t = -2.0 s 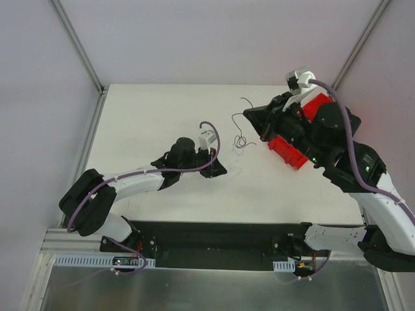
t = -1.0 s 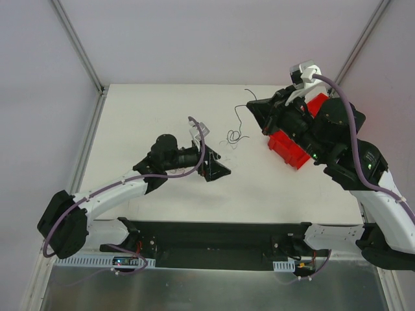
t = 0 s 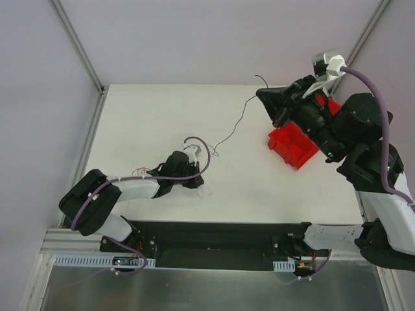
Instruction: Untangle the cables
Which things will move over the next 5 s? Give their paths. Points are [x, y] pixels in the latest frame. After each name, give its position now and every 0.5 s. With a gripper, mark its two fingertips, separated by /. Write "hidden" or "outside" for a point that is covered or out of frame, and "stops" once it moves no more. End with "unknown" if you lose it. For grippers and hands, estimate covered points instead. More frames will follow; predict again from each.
dark purple cable: [236, 123] [273, 114] [299, 112] [299, 122] [297, 130] [296, 139] [294, 139] stops
robot's left gripper: [203, 181]/[203, 181] [199, 180]/[200, 180] [195, 168]/[207, 171] [193, 151]/[211, 159] [194, 147]/[211, 156] [197, 140]/[214, 151] [201, 132]/[218, 144] [202, 138]/[218, 150] [201, 140]/[216, 153] [201, 141]/[216, 153] [179, 153]/[197, 158]
robot's right gripper: [259, 89]/[259, 89] [306, 69]/[306, 69] [294, 93]/[294, 93] [313, 100]/[313, 100] [317, 106]/[317, 106] [308, 117]/[308, 117] [301, 126]/[301, 126] [292, 135]/[292, 135] [287, 136]/[293, 138] [288, 130]/[299, 132] [219, 172]/[229, 171]

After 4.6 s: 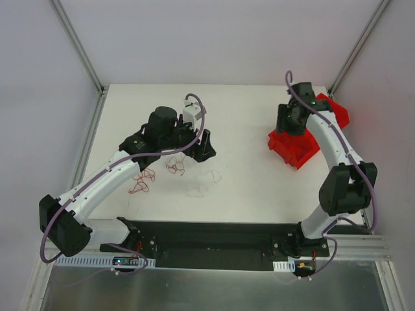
white cable: [204, 183] [203, 185] [202, 187] [200, 190] [202, 178] [203, 166] [192, 153] [192, 151] [194, 151] [193, 152] [197, 157]
robot's left gripper: [200, 141]/[216, 153] [174, 157]/[191, 160] [191, 176]/[202, 176] [202, 178]/[203, 177] [204, 170]/[204, 170] [201, 158]/[202, 158] [191, 135]/[192, 135] [193, 137]/[193, 137] [193, 138]/[194, 138] [189, 137]/[190, 138] [202, 146]/[203, 147]
robot's right gripper: [277, 134]/[289, 135] [211, 173]/[221, 172] [212, 186]/[221, 185] [219, 175]/[229, 174] [215, 173]/[224, 174] [224, 172]/[231, 173] [239, 165]/[250, 165] [202, 157]/[211, 157] [194, 160]/[197, 160] [230, 174]/[239, 174] [232, 162]/[246, 155]

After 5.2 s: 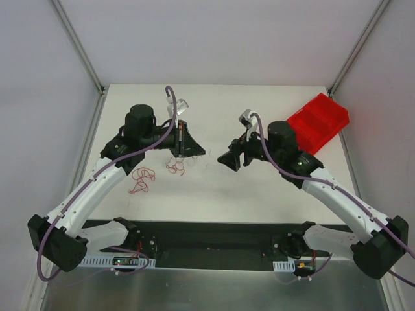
white cable: [201, 160] [206, 165] [209, 169] [226, 159] [284, 135] [314, 126] [313, 128] [311, 128] [311, 129] [311, 131] [313, 133]
robot's left gripper: [205, 150]/[206, 150] [207, 151]/[208, 152] [207, 150]/[208, 150] [188, 135]/[201, 140] [175, 129]/[193, 137] [176, 140]/[194, 147] stops
robot's right gripper: [218, 159]/[228, 147] [200, 168]/[206, 153] [204, 156]/[204, 156] [223, 147]/[223, 147] [307, 113]/[307, 113] [337, 103]/[337, 103] [336, 113]/[336, 113] [328, 116]/[328, 116] [316, 123]/[316, 123] [306, 121]/[313, 122] [310, 114]/[323, 117]

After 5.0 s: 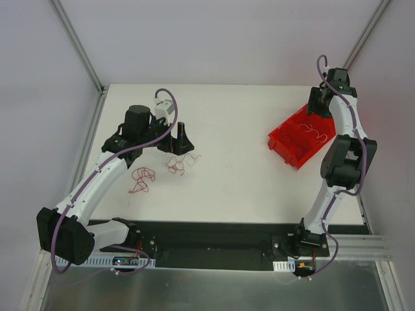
white cable: [313, 133] [313, 133] [313, 133] [311, 131] [309, 130] [306, 128] stops
robot's left gripper: [176, 140]/[194, 147] [178, 141]/[195, 147] [179, 140]/[195, 147] [179, 141]/[196, 147] [180, 141]/[196, 148] [180, 141]/[196, 148] [178, 141]/[195, 147] [157, 141]/[172, 136] [163, 160]/[170, 152] [171, 158]/[175, 153] [173, 156]/[176, 151]
robot's right gripper: [310, 115]/[322, 117] [323, 132]/[335, 138] [322, 131]/[330, 135] [322, 135]/[322, 135] [316, 117]/[316, 117] [305, 120]/[306, 121] [315, 111]/[326, 116] [214, 147]/[223, 147] [189, 161]/[197, 160] [170, 168]/[179, 165] [172, 167]/[179, 162]

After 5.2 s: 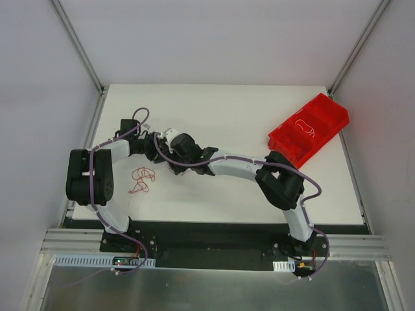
thin red cable: [180, 164] [182, 166] [197, 165] [212, 155] [205, 152] [219, 147] [236, 143] [222, 145] [213, 156] [219, 168] [221, 170]
robot's left gripper: [173, 157]/[176, 151] [171, 159]/[177, 149] [182, 154]/[190, 144] [198, 152]/[205, 149] [202, 156]/[211, 155] [188, 157]/[194, 153] [184, 158]/[191, 154] [183, 143]/[192, 140] [190, 145]/[197, 143] [194, 172]/[202, 169] [198, 183]/[205, 178]
robot's right gripper: [171, 167]/[178, 162] [179, 168]/[179, 168] [200, 154]/[200, 154] [213, 143]/[213, 143] [202, 141]/[202, 141] [204, 113]/[204, 113] [228, 81]/[228, 81] [221, 115]/[221, 115] [220, 141]/[220, 141] [233, 146]/[233, 146] [233, 146]/[233, 146]

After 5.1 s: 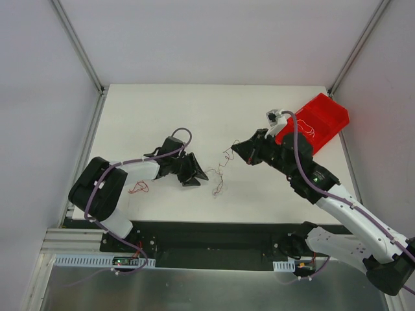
thin red cable: [221, 170] [222, 170] [222, 169] [240, 156] hidden hidden [272, 170] [241, 161] [244, 174] [247, 177] [247, 177]
robot's left gripper: [201, 183]/[208, 178] [209, 177]/[214, 174] [212, 177]/[212, 177] [182, 165]/[183, 165] [140, 159]/[141, 159] [162, 147]/[163, 146] [166, 154]/[181, 152] [203, 156]/[214, 163] [206, 163]/[218, 165] [222, 177]/[232, 179] [234, 186]/[240, 188]
robot's right gripper: [233, 146]/[233, 146] [233, 146]/[233, 146] [233, 146]/[233, 146] [302, 133]/[302, 133] [341, 144]/[341, 144] [306, 135]/[306, 135] [266, 140]/[266, 140] [257, 144]/[257, 144] [249, 154]/[249, 154] stops

